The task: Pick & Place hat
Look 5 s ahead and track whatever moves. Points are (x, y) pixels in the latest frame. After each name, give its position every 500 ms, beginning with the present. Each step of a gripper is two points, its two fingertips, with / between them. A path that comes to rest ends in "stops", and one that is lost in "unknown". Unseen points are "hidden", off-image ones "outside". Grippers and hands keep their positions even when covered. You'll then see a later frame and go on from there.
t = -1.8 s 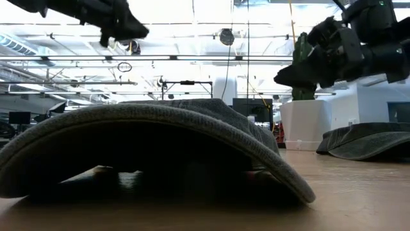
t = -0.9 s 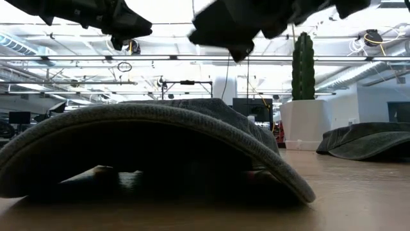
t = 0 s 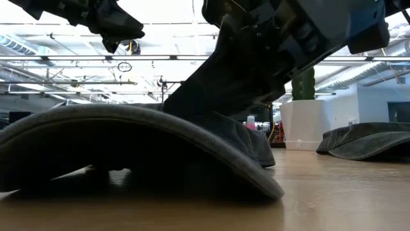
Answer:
dark gray visor hat: (135, 148) (139, 148) (193, 110) (201, 97) (209, 83) (202, 102) (208, 111) (205, 116) (201, 117) stops
robot's left gripper: (146, 34)/(145, 29) (147, 36)/(146, 31) (147, 37)/(146, 31) (148, 41)/(148, 37) (154, 28)/(154, 24) (155, 27)/(156, 23) (154, 28)/(155, 25) (151, 26)/(153, 23) (151, 33)/(153, 30) (151, 40)/(153, 37) (152, 36)/(153, 33)
robot's right gripper: (179, 130)/(181, 133) (185, 140)/(185, 140) (195, 94)/(195, 94) (206, 71)/(206, 71) (208, 74)/(208, 74) (203, 100)/(203, 99) (210, 101)/(210, 101) (205, 110)/(205, 110) (202, 111)/(201, 108) (202, 88)/(203, 86) (202, 100)/(202, 101)

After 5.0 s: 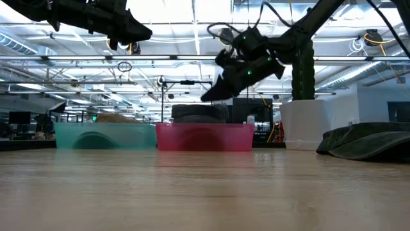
robot's left gripper: (152, 36)/(153, 33) (153, 31)/(154, 28) (154, 29)/(155, 26) (155, 27)/(156, 23) (155, 25)/(156, 22) (155, 26)/(156, 22) stops
robot's right gripper: (202, 100)/(202, 101) (204, 130)/(205, 130) (211, 137)/(212, 137) (213, 140)/(214, 140) (207, 125)/(209, 125) (212, 99)/(213, 100) (287, 93)/(286, 95) (359, 118)/(355, 121) (381, 116)/(375, 119) (393, 132)/(387, 134) (382, 137)/(379, 139)

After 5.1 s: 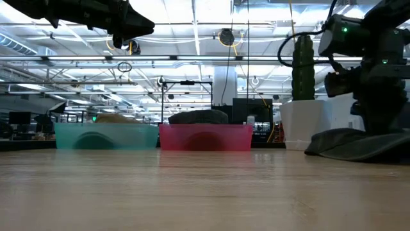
dark gray visor hat: (363, 145) (317, 118) (234, 73) (196, 86) (198, 111) (197, 112) (197, 113) (197, 114) (199, 114) stops
robot's right gripper: (373, 136)/(371, 137) (309, 100)/(308, 100) (238, 63)/(238, 63) (197, 82)/(197, 82) (199, 112)/(200, 111) (197, 110)/(197, 108) (201, 90)/(204, 86) (209, 114)/(211, 113) (216, 126)/(218, 126) (215, 105)/(216, 105) (212, 103)/(213, 103)

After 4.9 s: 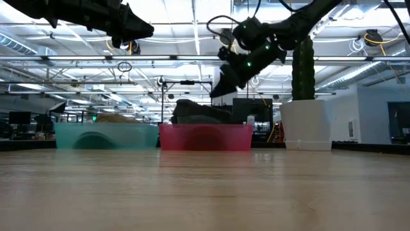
dark gray visor hat: (202, 114) (199, 115) (197, 117) stops
robot's left gripper: (154, 33)/(155, 30) (155, 27)/(156, 23) (155, 30)/(155, 26) (154, 33)/(155, 29) (154, 34)/(153, 29) outside (156, 37)/(156, 28) (69, 24)/(64, 9) outside outside outside
robot's right gripper: (211, 96)/(212, 96) (203, 119)/(204, 119) (202, 131)/(204, 131) (201, 116)/(203, 116) (220, 88)/(220, 88) (267, 99)/(265, 100) (291, 87)/(287, 87) (291, 86)/(286, 87) (291, 87)/(287, 88) (292, 90)/(288, 91) (293, 92)/(288, 93)

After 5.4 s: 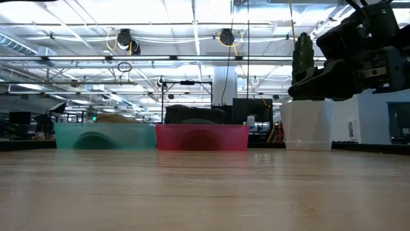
dark gray visor hat: hidden hidden hidden hidden hidden (175, 78) (184, 88) (192, 98) (197, 107) (198, 109) (199, 110)
robot's left gripper: outside outside outside outside (101, 81)/(101, 81) (176, 71)/(176, 71) (196, 90)/(197, 90) (190, 99)/(190, 99) (195, 102)/(195, 102) (198, 105)/(199, 107) (194, 71)/(196, 73)
robot's right gripper: (292, 92)/(288, 92) (293, 94)/(289, 95) (293, 94)/(289, 95) (293, 93)/(289, 94) (292, 90)/(287, 90) (290, 93)/(286, 93) (289, 97)/(285, 97) stops

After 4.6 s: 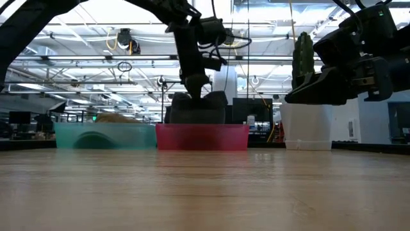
dark gray visor hat: (195, 126) (195, 126) (195, 126) (195, 126) (195, 127) (195, 128) (196, 128) (197, 129) (199, 130) (200, 130) (206, 129)
dark gray visor hat: (195, 117) (195, 117) (195, 117) (195, 119) (195, 121) (195, 123) (195, 124) (196, 125) (197, 126) (198, 126) (202, 124)
dark gray visor hat: (199, 110) (199, 110) (199, 110) (198, 112) (197, 114) (197, 116) (196, 117) (196, 119) (196, 119) (197, 119) (204, 115)
pink plastic bin: (202, 137) (202, 137) (202, 137) (202, 137) (202, 137) (202, 137) (203, 137) (204, 137) (206, 137) (206, 137) (213, 137)
robot's left gripper: (197, 102)/(198, 104) (192, 64)/(194, 65) (185, 74)/(188, 74) (183, 79)/(186, 78) (177, 87)/(180, 86) (180, 108)/(184, 108) (180, 112)/(184, 111) (179, 121)/(183, 120) (175, 126)/(179, 124) (178, 123)/(181, 122) (175, 106)/(179, 104)
robot's right gripper: (288, 100)/(285, 100) (288, 100)/(285, 100) (264, 78)/(265, 79) (225, 80)/(225, 80) (206, 104)/(206, 104) (208, 109)/(208, 109) (215, 122)/(215, 122) (218, 127)/(218, 127) (228, 140)/(228, 140) (229, 142)/(229, 142) (226, 124)/(226, 124)

